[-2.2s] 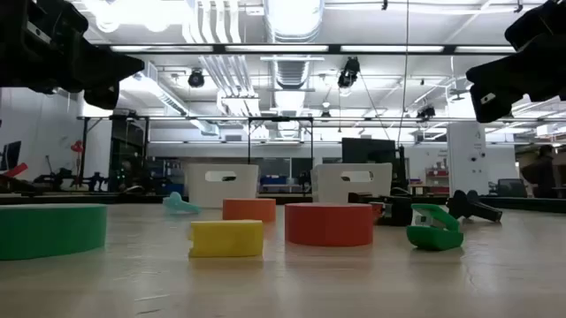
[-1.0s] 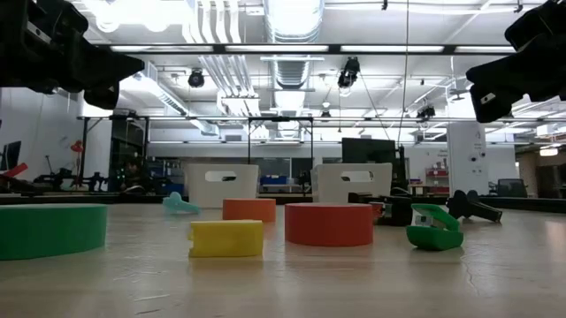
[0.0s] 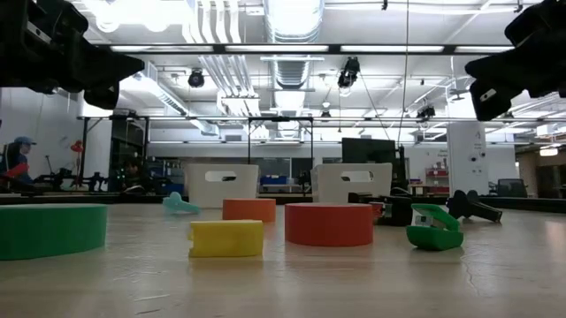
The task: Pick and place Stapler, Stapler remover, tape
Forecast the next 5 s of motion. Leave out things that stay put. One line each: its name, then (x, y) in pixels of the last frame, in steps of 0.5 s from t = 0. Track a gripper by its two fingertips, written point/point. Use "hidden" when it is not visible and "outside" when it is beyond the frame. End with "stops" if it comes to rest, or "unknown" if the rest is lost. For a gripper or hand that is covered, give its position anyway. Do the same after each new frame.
black stapler: (381, 209) (381, 209) (381, 209) (381, 209) (381, 209) (381, 209) (385, 210) (399, 208) (377, 172) (357, 146) (350, 146)
robot's right gripper: (467, 70)/(467, 70) (474, 21)/(474, 21) (449, 70)/(446, 75) (400, 64)/(387, 77) (364, 153)/(347, 148) (359, 203)/(337, 193) (361, 209)/(347, 202) (363, 209)/(360, 207) (331, 164)/(329, 164) (315, 113)/(315, 113) (330, 135)/(331, 135)

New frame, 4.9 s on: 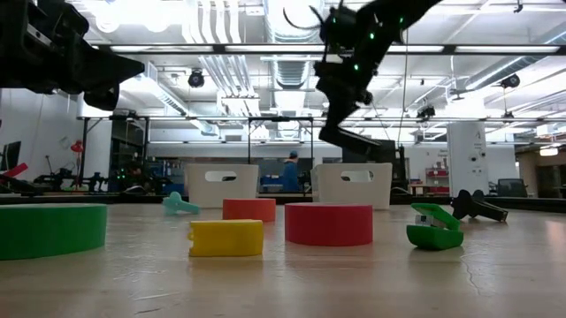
black stapler: (351, 141) (347, 165) (351, 176) (356, 185) hidden hidden hidden hidden hidden hidden hidden
robot's right gripper: (327, 131)/(328, 131) (332, 159)/(333, 159) (332, 175)/(334, 175) (336, 189)/(339, 189) (336, 160)/(342, 160) (324, 124)/(328, 125) (328, 107)/(324, 109) (405, 155)/(387, 155) (454, 141)/(398, 153) (473, 209)/(412, 210) (466, 235)/(412, 233)

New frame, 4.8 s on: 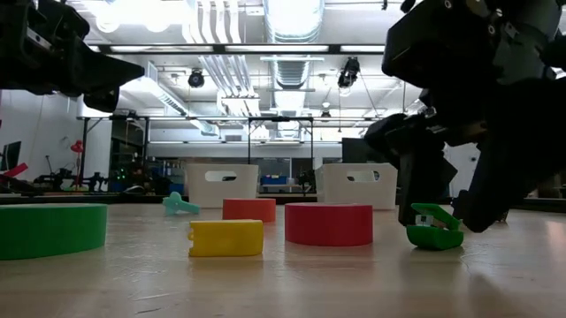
small green stapler: (434, 227) (434, 227) (414, 207) (360, 138) (333, 116) (341, 144) hidden hidden hidden hidden hidden
robot's right gripper: (472, 231)/(412, 229) (455, 237)/(418, 235) (417, 211)/(404, 211) (338, 119)/(336, 120) (330, 119)/(332, 120) (339, 164)/(342, 164) (351, 184)/(355, 183) (356, 186)/(362, 185) (354, 186)/(363, 184) (323, 147)/(330, 149) (303, 89)/(288, 100)

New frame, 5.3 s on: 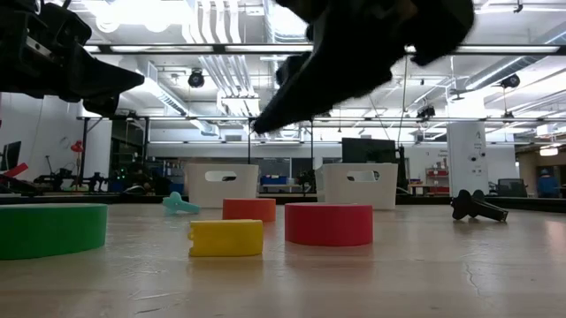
small yellow stapler: (225, 238) (225, 238) (225, 238) (225, 238) (225, 230) (250, 178) (295, 144) (332, 144) (354, 176) hidden hidden
robot's right gripper: (269, 127)/(256, 137) (248, 219)/(230, 220) (250, 235)/(233, 232) (243, 232)/(231, 230) (239, 231)/(234, 230) (260, 171)/(257, 171) (300, 124)/(300, 124) (339, 153)/(341, 153) (349, 173)/(352, 172) (351, 181)/(354, 181) (349, 181)/(354, 181)

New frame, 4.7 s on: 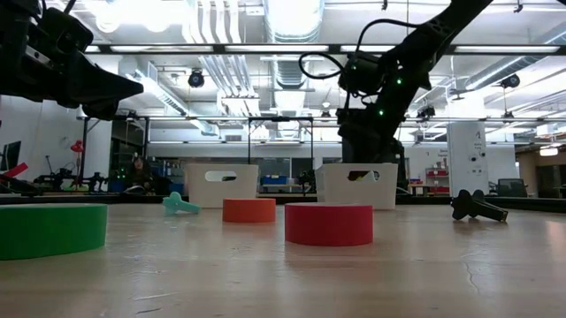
yellow tape roll: hidden hidden hidden hidden hidden hidden hidden hidden hidden (538, 191) (396, 125)
robot's right gripper: (351, 182)/(354, 182) (348, 181)/(355, 181) (340, 159)/(348, 160) (308, 110)/(312, 118) (346, 101)/(337, 112) (526, 144)/(489, 153) outside outside outside outside (352, 119)/(348, 120)

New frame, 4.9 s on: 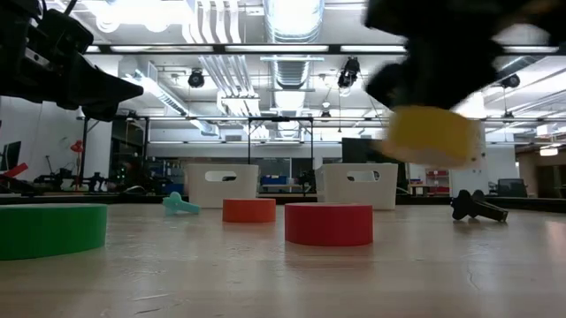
yellow tape roll: (429, 137) (266, 75) (253, 123) (245, 154) hidden hidden hidden hidden hidden hidden hidden
red tape roll: (329, 224) (329, 224) (329, 224) (329, 224) (329, 224) (329, 224) (329, 224) (329, 224) (329, 224) (334, 223) (295, 190)
robot's right gripper: (401, 142)/(395, 144) (266, 77)/(267, 78) (247, 123)/(249, 123) (244, 155)/(246, 154) (239, 157)/(244, 157) (239, 148)/(245, 150) (269, 149)/(263, 156) (318, 178)/(300, 187) (313, 206)/(296, 205) (320, 228)/(309, 226) (300, 206)/(296, 205)

